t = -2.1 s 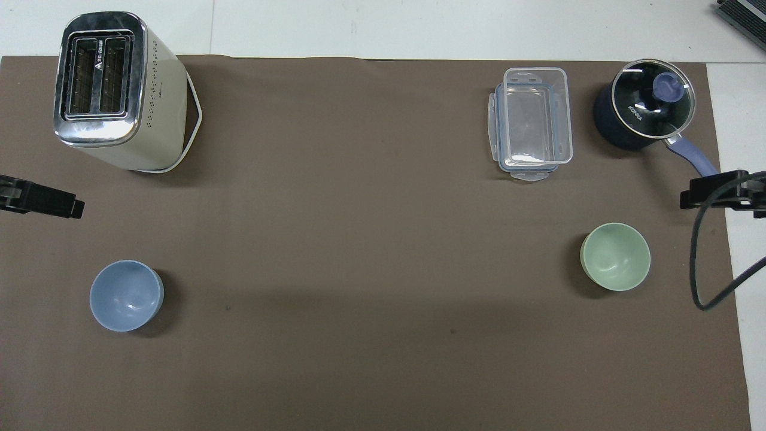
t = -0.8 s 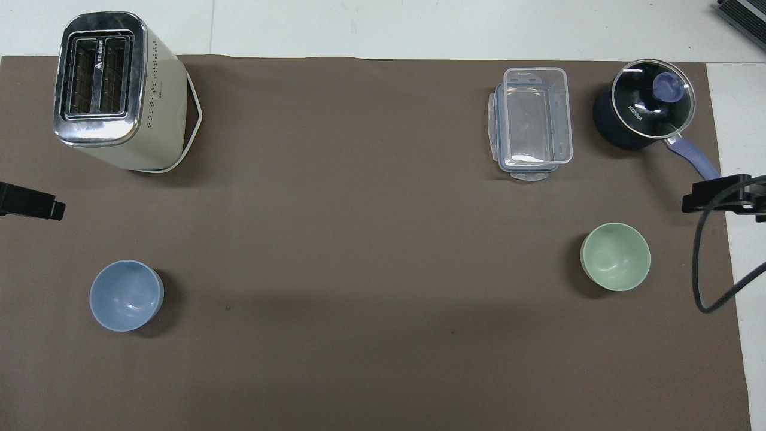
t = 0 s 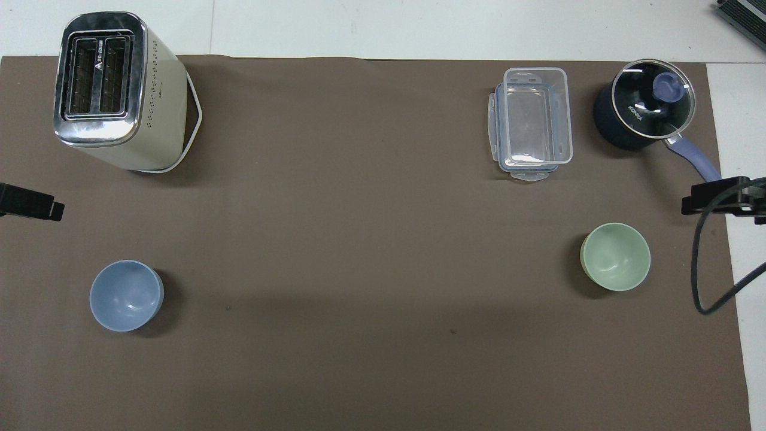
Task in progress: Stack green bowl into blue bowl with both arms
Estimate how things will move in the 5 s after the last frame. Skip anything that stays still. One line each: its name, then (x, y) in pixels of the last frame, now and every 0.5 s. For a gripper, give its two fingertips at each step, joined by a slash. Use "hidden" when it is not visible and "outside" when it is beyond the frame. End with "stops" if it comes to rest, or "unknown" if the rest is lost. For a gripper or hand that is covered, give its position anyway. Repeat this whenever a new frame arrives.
blue bowl: (127, 296) (127, 296) (127, 296) (127, 296) (127, 296) (127, 296) (127, 296) (144, 293) (190, 286) (291, 285) (367, 293)
robot's left gripper: (52, 210)/outside (53, 210)/outside (53, 217)/outside (51, 237)/outside (74, 257)/(26, 251) (103, 283)/(61, 278) (107, 294)/(75, 292) (101, 293)/(99, 293) (142, 282)/(141, 282) (265, 281)/(264, 282) (343, 292)/(342, 292)

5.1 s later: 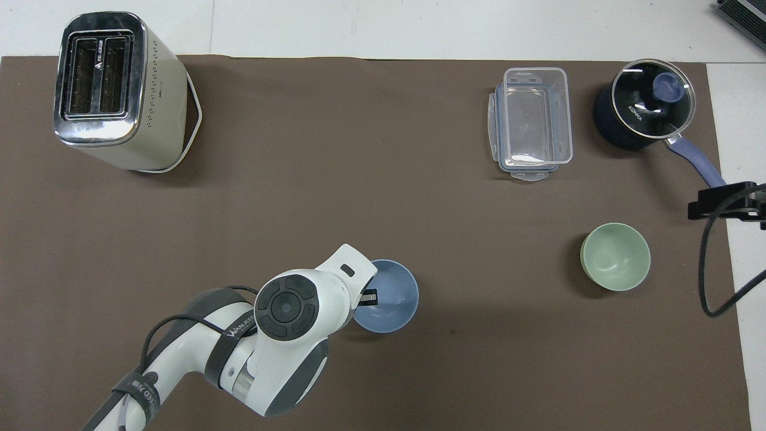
green bowl: (615, 256) (615, 256) (615, 256) (615, 256) (615, 256) (615, 256) (613, 257) (608, 253) (584, 240) (492, 259) (417, 281)
robot's left gripper: (351, 297)/(350, 297) (358, 305)/(354, 306) (370, 305)/(331, 305) (304, 278)/(256, 274) (188, 230)/(133, 222) (78, 204)/(11, 196) (47, 191)/outside (50, 194)/outside stops
robot's right gripper: (764, 220)/(695, 211) (764, 220)/(695, 211) (756, 215)/(689, 209) (707, 210)/(651, 212) (677, 234)/(632, 240) (668, 250)/(627, 258) (649, 254)/(633, 258) (645, 248)/(643, 249) (618, 234)/(616, 234) (516, 249)/(514, 250) (453, 278)/(451, 279)

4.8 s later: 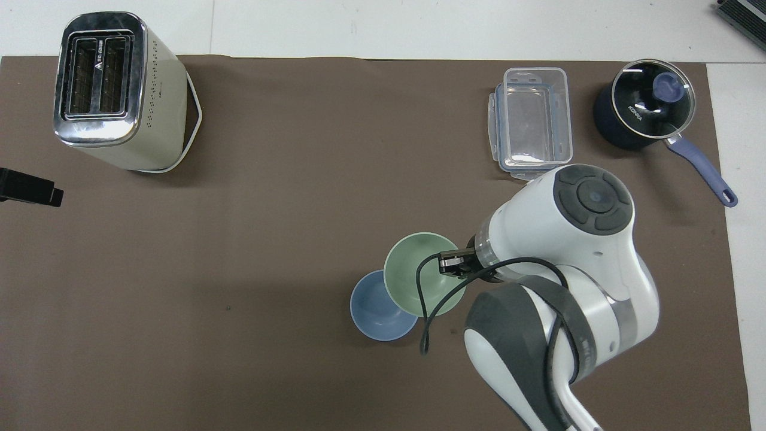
green bowl: (425, 274) (398, 298) (392, 302) (389, 299) (384, 304) stops
robot's right gripper: (463, 273)/(461, 273) (435, 294)/(433, 294) (428, 301)/(425, 301) (424, 297)/(422, 298) (420, 302)/(417, 302) (420, 302)/(418, 302) (423, 300)/(413, 301) (443, 283)/(399, 285) (513, 230)/(461, 230) (572, 209)/(511, 207) (662, 197)/(592, 186)

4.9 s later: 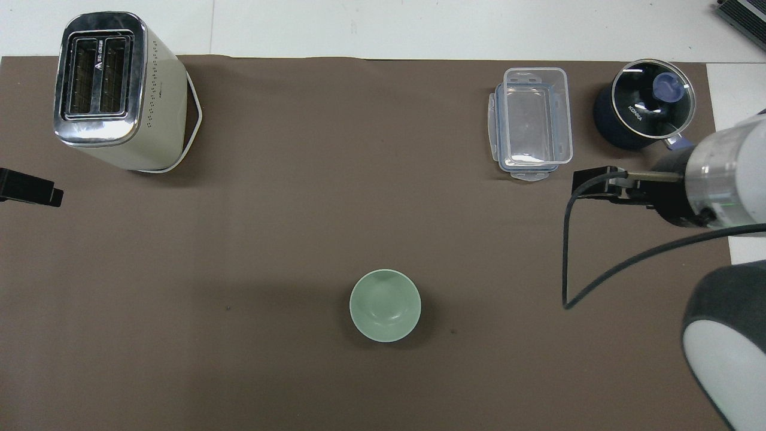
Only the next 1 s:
robot's right gripper: (645, 199)/(577, 190) (742, 204)/(671, 183) (750, 231)/(680, 217)

